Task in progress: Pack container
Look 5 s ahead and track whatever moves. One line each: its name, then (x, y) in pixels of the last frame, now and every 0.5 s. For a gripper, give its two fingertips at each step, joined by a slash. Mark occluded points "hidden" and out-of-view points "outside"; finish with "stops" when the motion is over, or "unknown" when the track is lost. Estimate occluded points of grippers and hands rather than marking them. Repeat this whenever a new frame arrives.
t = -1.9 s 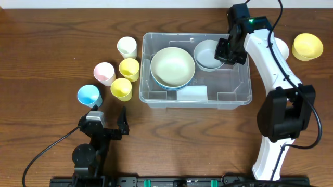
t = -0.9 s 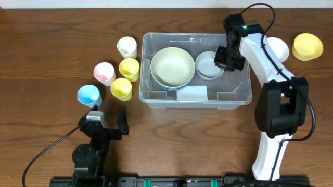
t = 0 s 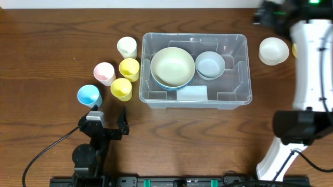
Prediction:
small white bowl: (274, 51) (274, 51) (274, 51) (273, 55) (272, 58) (260, 57) (240, 52) (221, 47) (214, 50) (212, 57) (211, 63)
robot's right gripper: (266, 20)/(292, 34) (289, 48)/(310, 64) (274, 58)/(292, 72) (276, 62)/(288, 70) (281, 69)/(281, 69) (304, 57)/(304, 57) (291, 16)/(291, 16) (233, 48)/(233, 48) (227, 55)/(227, 55) (224, 62)/(224, 62) (218, 63)/(229, 66)

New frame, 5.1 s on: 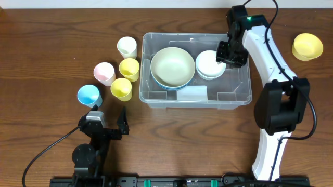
small yellow bowl: (307, 47) (307, 47) (307, 47) (307, 47) (307, 47) (307, 49) (307, 56) (285, 52) (248, 40) (211, 28) (211, 42)
robot's right gripper: (220, 62)/(230, 65) (280, 17)/(306, 32) (320, 53)/outside (314, 56)/(330, 74) (316, 52)/(331, 71) (308, 58)/(323, 76) (313, 70)/(315, 73) (315, 69)/(315, 69) (295, 5)/(295, 5) (224, 37)/(224, 37) (226, 55)/(226, 55)

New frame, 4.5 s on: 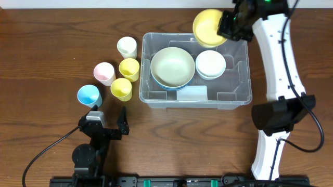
small yellow bowl: (211, 28) (211, 42) (211, 57) (211, 63) stops
robot's left gripper: (98, 106)/(124, 107) (98, 106)/(124, 107) (98, 106)/(124, 107) (98, 106)/(124, 107) (98, 106)/(124, 107) (98, 106)/(124, 107) (98, 106)/(124, 107) (98, 106)/(124, 107) (98, 106)/(124, 107) (97, 103)/(124, 106) (81, 99)/(110, 91)
robot's right gripper: (224, 37)/(224, 37) (226, 55)/(226, 55) (224, 64)/(224, 64) (220, 64)/(227, 67) (219, 60)/(228, 63) (262, 28)/(293, 42) (316, 74)/outside (310, 90)/(329, 113) stops

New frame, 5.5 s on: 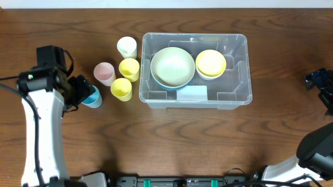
blue cup: (90, 96) (90, 96) (90, 96) (91, 96) (91, 100) (98, 98) (119, 84) (169, 75) (202, 74) (209, 80) (206, 80)
robot's left gripper: (63, 111)/(87, 93) (66, 115)/(87, 97) (72, 116)/(91, 99) (76, 120)/(95, 104) (83, 115)/(89, 110) (81, 109)/(81, 108) (73, 77)/(74, 77) (163, 72)/(163, 72) (196, 73)/(196, 73) (200, 76)/(200, 76) (198, 74)/(198, 74)

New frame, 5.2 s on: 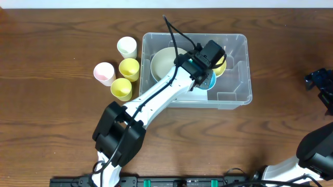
blue cup: (205, 79) (203, 82) (202, 83) (202, 83) stops
yellow cup: (122, 89) (122, 89) (122, 89) (122, 89) (122, 89) (122, 89) (122, 89) (122, 89) (121, 95) (111, 79) (128, 67)
robot's left gripper: (196, 78)/(196, 78) (194, 81)/(194, 82) (193, 81)/(195, 82) (189, 77)/(198, 79) (156, 45)/(178, 47) (85, 71)/(112, 58) (93, 98)/(116, 84) (99, 106)/(121, 94) (112, 102)/(113, 102) (106, 95)/(106, 94) (111, 68)/(112, 68)

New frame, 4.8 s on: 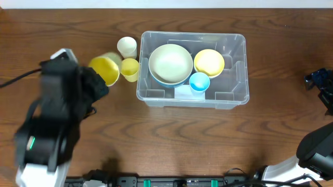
yellow cup: (105, 69) (163, 63) (196, 67) (196, 75) (198, 79) stops
pink cup: hidden (105, 74) (105, 74) (105, 74) (105, 74) (105, 74) (105, 74) (105, 74) (105, 74) (105, 75) (113, 67)
robot's left gripper: (96, 73)/(97, 73) (158, 62)/(159, 62) (186, 66)/(187, 66) (184, 75)/(185, 75) (186, 77)/(188, 77) (169, 71)/(195, 74) (88, 64)/(113, 49) (76, 85)/(97, 69) (80, 84)/(101, 71) (91, 88)/(99, 83) (92, 85)/(92, 85)

